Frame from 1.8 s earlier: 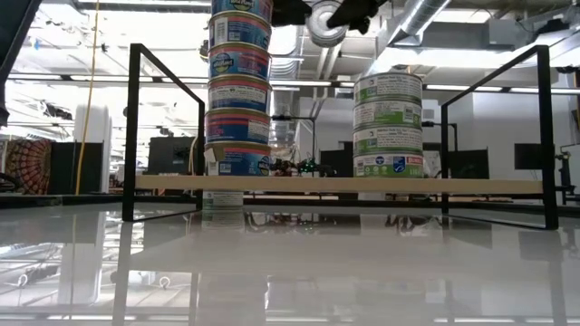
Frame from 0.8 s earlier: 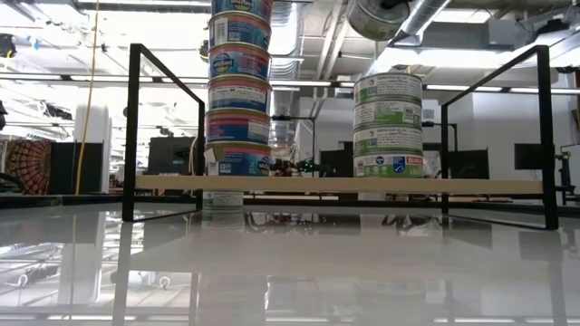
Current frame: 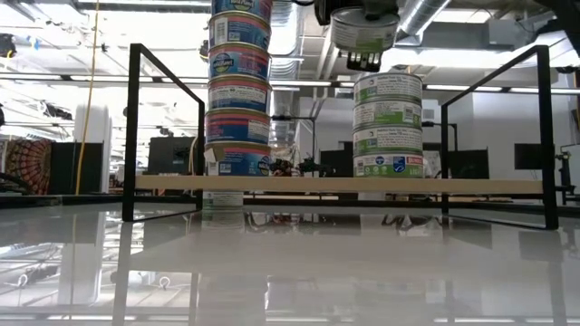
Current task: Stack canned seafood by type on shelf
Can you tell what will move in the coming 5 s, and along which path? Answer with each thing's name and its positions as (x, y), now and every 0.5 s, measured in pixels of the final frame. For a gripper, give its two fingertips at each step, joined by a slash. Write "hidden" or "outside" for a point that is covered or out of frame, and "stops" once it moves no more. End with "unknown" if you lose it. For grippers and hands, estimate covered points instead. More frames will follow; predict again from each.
green and white tuna can: (364, 30) (390, 28) (397, 34) (387, 56) (385, 62) (385, 65) stops
robot's left gripper: outside outside outside outside outside outside outside outside (182, 40)/(185, 40) (187, 72)/(192, 76) (195, 94)/(200, 93)
robot's right gripper: (373, 21)/(370, 45) (394, 16)/(389, 41) (402, 25)/(396, 50) (390, 47)/(387, 71) (381, 58)/(382, 90) (388, 58)/(390, 94) (390, 51)/(392, 85) (399, 32)/(401, 57) outside/(420, 14) (418, 5)/(424, 23) outside/(439, 6)

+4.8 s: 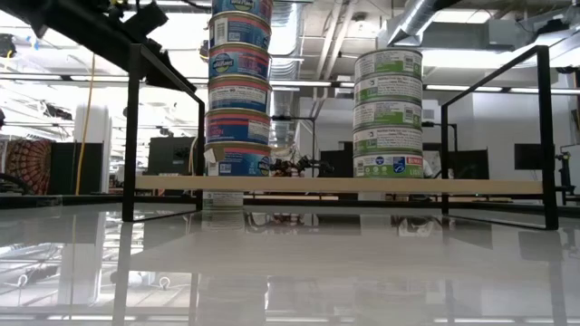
green and white tuna can: (223, 198) (223, 198) (223, 198) (214, 198) (202, 198) (191, 198) (174, 198) (167, 198) (157, 199) (145, 200) (145, 200)
robot's left gripper: (192, 88)/(197, 90) (188, 112)/(195, 112) (192, 154)/(198, 154) (202, 190)/(208, 190) (185, 193)/(193, 194) (165, 195)/(174, 197) (149, 181)/(157, 182) (152, 168)/(160, 168) (139, 196)/(145, 196) (126, 167)/(128, 160) (136, 136)/(135, 135)
robot's right gripper: outside/(432, 11) outside/(442, 17) outside outside outside outside outside outside stops

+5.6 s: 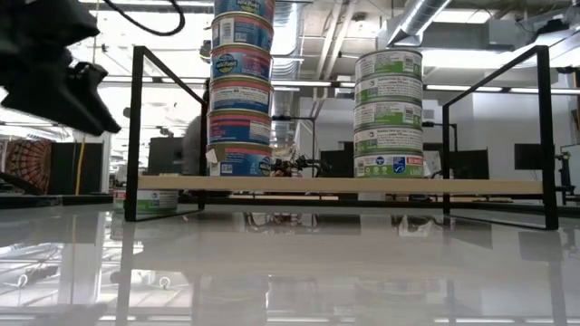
green and white tuna can: (145, 200) (145, 200) (145, 200) (145, 200) (132, 191) (126, 194) (128, 202) (128, 202) (136, 202) (88, 179) (87, 179)
robot's left gripper: (122, 126)/(109, 128) (117, 168)/(98, 184) (125, 185)/(111, 203) (131, 185)/(118, 202) (113, 202)/(112, 203) (72, 193)/(72, 193) (83, 159)/(75, 164) (100, 178)/(86, 190) (103, 196)/(97, 201) (53, 213)/(53, 213) (44, 143)/(40, 143)

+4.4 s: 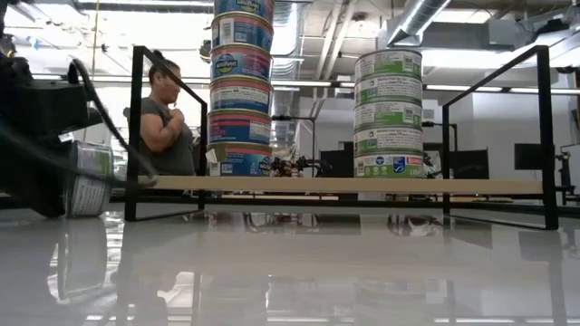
robot's left gripper: (59, 213)/(59, 213) (22, 167)/(22, 167) (88, 120)/(44, 123) (127, 139)/(78, 144) (127, 132)/(75, 136) (96, 115)/(41, 117) (93, 95)/(40, 101) (88, 111)/(34, 126) (106, 124)/(53, 139) (118, 135)/(67, 146) (105, 160)/(54, 171)

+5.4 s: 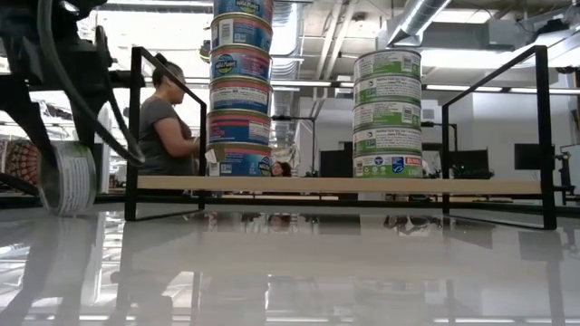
green and white tuna can: (68, 179) (60, 147) hidden hidden hidden hidden hidden hidden (376, 0) (384, 4) (390, 15)
robot's left gripper: (87, 156)/(60, 161) (82, 126)/(56, 128) outside outside outside outside outside outside outside outside outside
robot's right gripper: outside outside outside outside outside outside outside outside outside outside/(388, 2) outside/(397, 18)

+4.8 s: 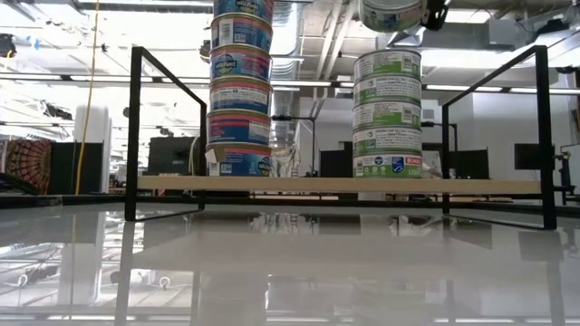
green and white tuna can: (391, 7) (388, 26) (390, 38) stops
robot's left gripper: outside outside outside outside outside outside outside (156, 22)/(138, 2) (149, 48)/(135, 31) (143, 74)/(129, 59) (137, 79)/(122, 62)
robot's right gripper: outside/(394, 9) (390, 13)/(391, 37) (391, 31)/(395, 54) (390, 31)/(399, 65) (389, 37)/(401, 70) (427, 0)/(429, 28) outside/(448, 22) (470, 9)/(467, 35) (496, 18)/(491, 43) (478, 21)/(475, 45) (462, 39)/(459, 60)

